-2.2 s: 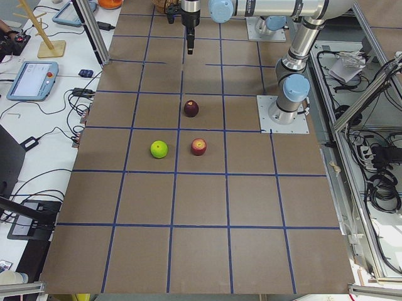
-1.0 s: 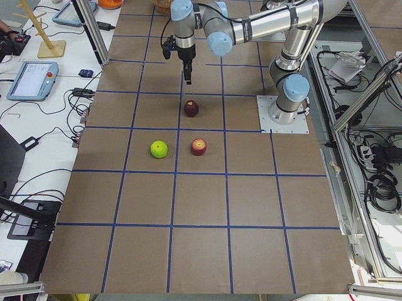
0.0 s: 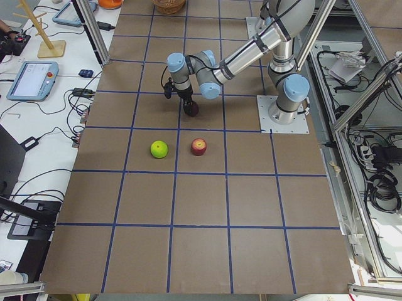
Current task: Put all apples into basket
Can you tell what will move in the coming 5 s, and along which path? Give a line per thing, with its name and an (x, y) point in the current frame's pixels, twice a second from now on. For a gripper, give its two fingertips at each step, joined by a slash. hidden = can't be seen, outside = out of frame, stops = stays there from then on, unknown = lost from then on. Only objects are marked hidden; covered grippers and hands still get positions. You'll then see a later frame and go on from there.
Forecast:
dark red apple: (191, 108) (190, 95) (189, 82) (188, 70) (186, 59) (186, 58) (185, 58) (185, 59) hidden hidden hidden
robot's left gripper: (190, 115)/(191, 102) (192, 114)/(192, 104) (190, 95)/(190, 85) (188, 69)/(185, 59) (187, 62)/(186, 53) (186, 60)/(184, 49) (184, 54)/(181, 42) (188, 66)/(186, 53) (193, 90)/(193, 77) (196, 118)/(196, 103) (199, 140)/(199, 125)
robot's right gripper: outside outside outside outside outside outside outside (185, 11)/(184, 3) (184, 44)/(183, 35) (183, 60)/(182, 51) (186, 64)/(186, 56)

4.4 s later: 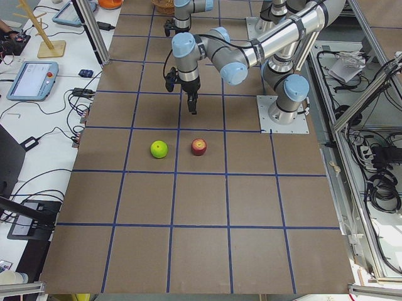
dark red apple: hidden hidden (178, 39) (168, 4) hidden hidden hidden hidden hidden hidden hidden
red-yellow apple: (199, 147) (199, 147) (199, 147) (198, 145) (196, 137) (194, 129) (188, 108) (185, 80) (183, 59) stops
robot's left gripper: (195, 114)/(196, 99) (199, 138)/(199, 123) (195, 148)/(198, 133) (195, 152)/(198, 137) (197, 154)/(200, 140) (198, 146)/(198, 134) (189, 115)/(187, 104) (185, 79)/(181, 70) (187, 65)/(183, 56) (188, 62)/(183, 51) (191, 60)/(185, 49)
robot's right gripper: (183, 58)/(182, 49) (186, 64)/(185, 55) (179, 51)/(179, 44) (169, 0)/outside outside outside outside outside outside outside outside

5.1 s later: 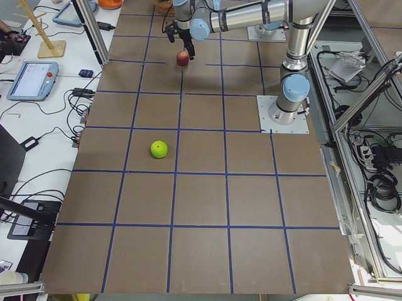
red-yellow apple: (182, 58) hidden hidden hidden (179, 49) (174, 34) hidden hidden hidden hidden hidden
green apple: (159, 149) (159, 149) (159, 149) (159, 149) (159, 149) (160, 148) (165, 137) (174, 96) (182, 64) (187, 60) (187, 61)
robot's left gripper: (192, 60)/(187, 49) (193, 71)/(191, 58) (175, 109)/(175, 95) (160, 143)/(163, 129) (154, 153)/(158, 139) (158, 158)/(161, 144) (162, 149)/(164, 136) (171, 105)/(169, 93) (185, 68)/(182, 59) (189, 67)/(185, 57) (187, 60)/(183, 49)
robot's right gripper: outside (178, 31)/(176, 23) (181, 56)/(181, 47) (186, 64)/(185, 55) (181, 60)/(181, 53) (173, 27)/(174, 20) outside outside outside outside outside

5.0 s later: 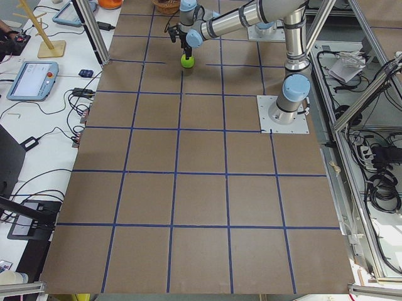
green apple: (187, 61) (187, 61) (187, 61) (187, 61) (186, 58) (182, 52) hidden hidden hidden hidden hidden
robot's left gripper: (187, 60)/(183, 49) (193, 44)/(190, 33) (195, 47)/(195, 35) (194, 51)/(194, 38) stops
robot's right gripper: outside (176, 6)/outside (179, 39)/(179, 31) (183, 59)/(184, 51) (188, 66)/(188, 57) (182, 63)/(183, 56) (173, 20)/(173, 13) outside outside outside outside

